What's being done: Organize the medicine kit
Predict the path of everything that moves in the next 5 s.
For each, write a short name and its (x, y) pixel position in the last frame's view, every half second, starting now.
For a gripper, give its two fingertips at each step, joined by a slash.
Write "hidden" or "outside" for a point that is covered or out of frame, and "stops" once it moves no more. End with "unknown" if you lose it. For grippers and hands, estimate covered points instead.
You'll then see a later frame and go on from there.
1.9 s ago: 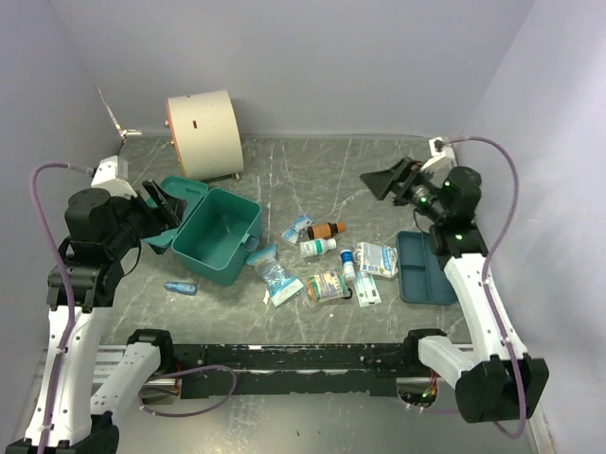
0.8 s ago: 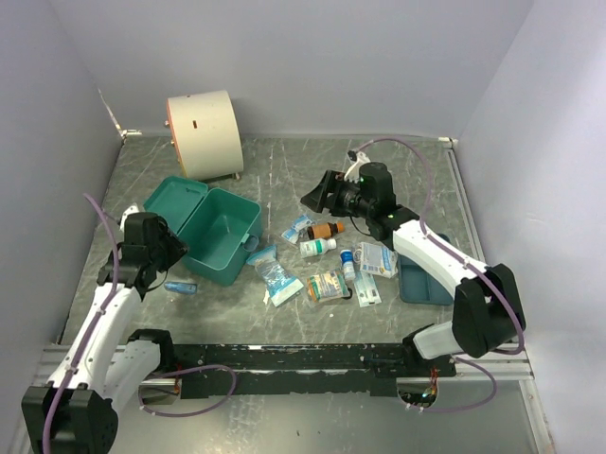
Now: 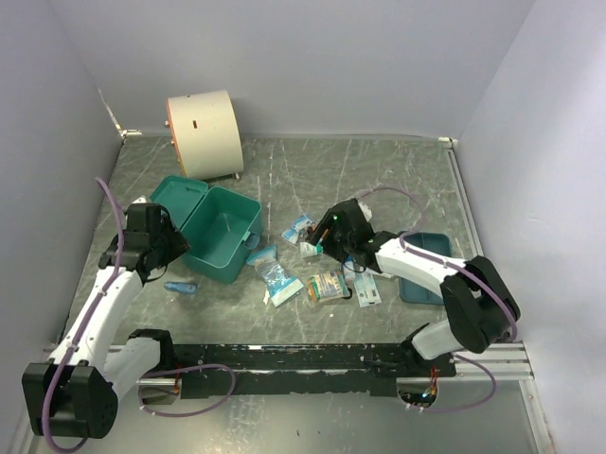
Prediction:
teal medicine box with hinged lid: (205, 225) (205, 225) (205, 225) (205, 225) (205, 225) (205, 225) (205, 225) (205, 225) (218, 236) (221, 238) (223, 237)
white bottle with green label: (317, 247) (321, 248) (325, 249) (332, 249) hidden (268, 165) (234, 194) hidden hidden hidden hidden
clear and blue zip bag: (275, 276) (275, 276) (275, 276) (275, 276) (275, 276) (275, 276) (275, 276) (275, 276) (290, 284) (292, 287) (293, 288)
robot's left gripper: (173, 254)/(187, 244) (169, 252)/(187, 241) (169, 253)/(187, 241) (167, 253)/(187, 239) (164, 251)/(183, 237) (166, 247)/(186, 235) (162, 246)/(182, 233) (162, 246)/(183, 233) (173, 255)/(193, 241) stops
robot's right gripper: (308, 239)/(324, 249) (309, 241)/(319, 256) (317, 241)/(326, 256) (325, 244)/(332, 254) (324, 217)/(335, 223) (270, 180)/(282, 176) (236, 213)/(243, 203) (237, 227)/(243, 217) (251, 246)/(257, 236) (256, 241)/(262, 231) (262, 246)/(270, 234)

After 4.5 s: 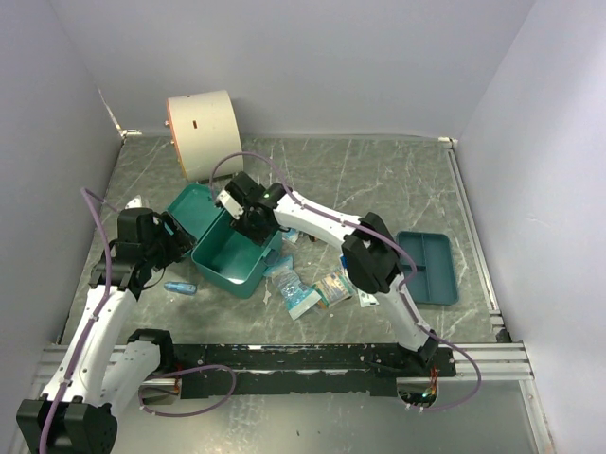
brown bottle with orange cap: (325, 230) (325, 230) (325, 230) (325, 230) (325, 230) (325, 230) (325, 230) (325, 230) (325, 230) (325, 229) (324, 211)
robot's left gripper: (174, 252)/(194, 239) (174, 251)/(194, 238) (175, 251)/(195, 238) (175, 251)/(195, 238) (175, 251)/(194, 238) (173, 233)/(199, 223) (175, 227)/(200, 222) stops
robot's right gripper: (257, 242)/(263, 232) (262, 246)/(270, 234) (254, 239)/(262, 228) (255, 232)/(259, 226) (251, 225)/(258, 215) (289, 188)/(308, 187) (329, 223)/(343, 235) (325, 226)/(335, 243) (324, 221)/(331, 237) (323, 221)/(329, 236) (330, 213)/(339, 223)

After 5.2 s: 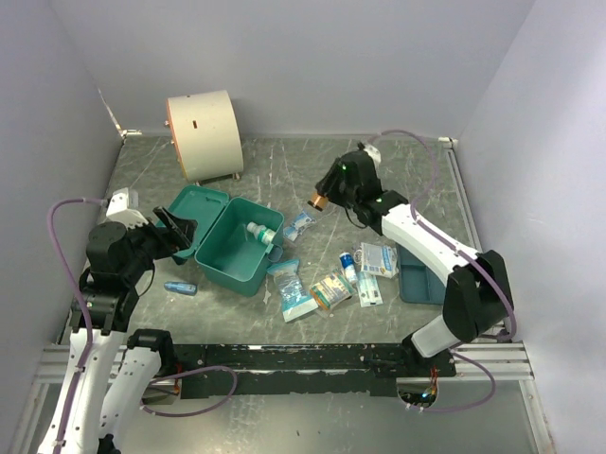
brown bottle with orange cap: (324, 195) (283, 213) (253, 229) (254, 237) (252, 243) stops
robot's left gripper: (169, 228)/(194, 222) (154, 231)/(181, 223) (151, 232)/(179, 224) (144, 234)/(172, 224) stops
robot's right gripper: (319, 187)/(331, 192) (245, 186)/(258, 178) (240, 227)/(248, 216) (243, 237)/(250, 226) (249, 248)/(255, 236) (249, 249)/(256, 234) (244, 246)/(251, 232) (238, 244)/(244, 231) (246, 246)/(249, 239) (254, 247)/(257, 239) (246, 228)/(255, 216)

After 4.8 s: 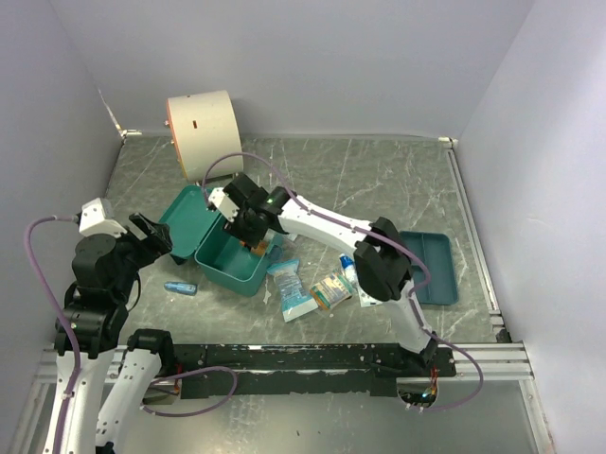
clear and blue zip bag: (292, 290) (292, 290) (292, 290) (292, 290) (292, 290) (295, 282) (305, 239) (269, 191) (238, 226) (234, 247) (235, 252)
robot's left gripper: (137, 238)/(166, 225) (154, 225)/(184, 219) (176, 211)/(202, 209) (186, 207)/(209, 207) (184, 209)/(207, 209) (181, 210)/(205, 210) (166, 212)/(192, 208) (136, 206)/(165, 196) (135, 201)/(163, 189) stops
robot's right gripper: (248, 243)/(254, 230) (278, 196)/(294, 190) (328, 243)/(349, 244) (304, 270)/(322, 268) (292, 278)/(304, 276) (296, 274)/(297, 274) (315, 231)/(316, 231) (268, 175)/(269, 175) (233, 218)/(234, 217) (229, 235)/(230, 234) (233, 247)/(233, 246)

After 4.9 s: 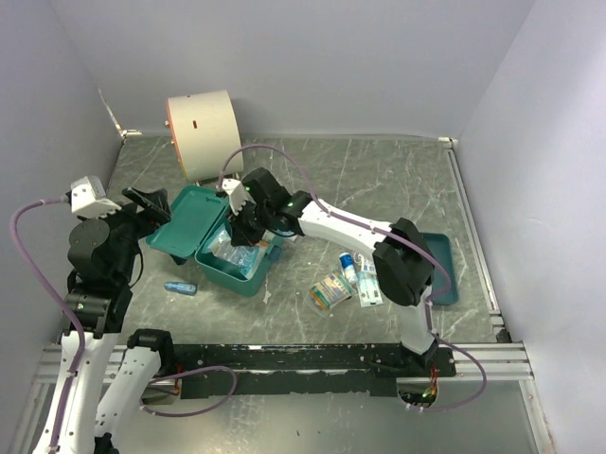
clear packet of orange and green bandages: (329, 292) (329, 292) (329, 292) (329, 292) (329, 292) (329, 292) (326, 292) (321, 292) (316, 287) (292, 239) (261, 242)
robot's left gripper: (135, 202)/(163, 190) (137, 205)/(164, 193) (136, 205)/(163, 193) (136, 206)/(164, 193) (152, 202)/(181, 198) (161, 197)/(191, 200) (168, 202)/(196, 204) (176, 207)/(202, 208) (187, 210)/(210, 213) (212, 227)/(229, 231) (229, 236)/(241, 243)
robot's right gripper: (232, 244)/(233, 244) (232, 252)/(233, 251) (234, 258)/(237, 253) (231, 245)/(238, 237) (262, 213)/(281, 206) (334, 255)/(355, 261) (340, 281)/(356, 289) (338, 285)/(347, 291) (334, 280)/(335, 280) (301, 228)/(302, 228) (268, 227)/(268, 226)

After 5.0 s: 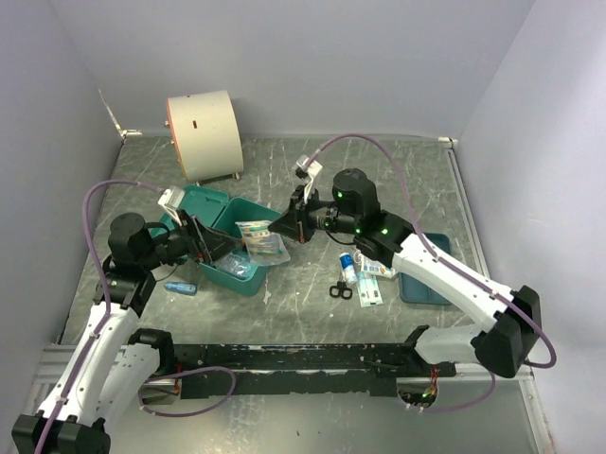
clear packet of orange and green bandages: (262, 242) (247, 248) (242, 245) (240, 240) (242, 236) (240, 235) (234, 252) (232, 262) stops
robot's left gripper: (229, 236)/(240, 242) (235, 239)/(240, 242) (236, 241)/(236, 241) (235, 235)/(235, 235) (232, 232)/(235, 231) (171, 219)/(193, 212) (155, 211)/(179, 202) (151, 208)/(176, 200) (151, 205)/(176, 197) (151, 201)/(178, 194) (161, 198)/(189, 193)
robot's right gripper: (269, 226)/(270, 226) (251, 234)/(251, 233) (247, 243)/(254, 232) (246, 246)/(249, 239) (248, 238)/(249, 238) (240, 230)/(240, 229) (236, 250)/(237, 249) (233, 270)/(237, 267) (236, 254)/(245, 248) (252, 211)/(266, 205) (332, 215)/(349, 216)

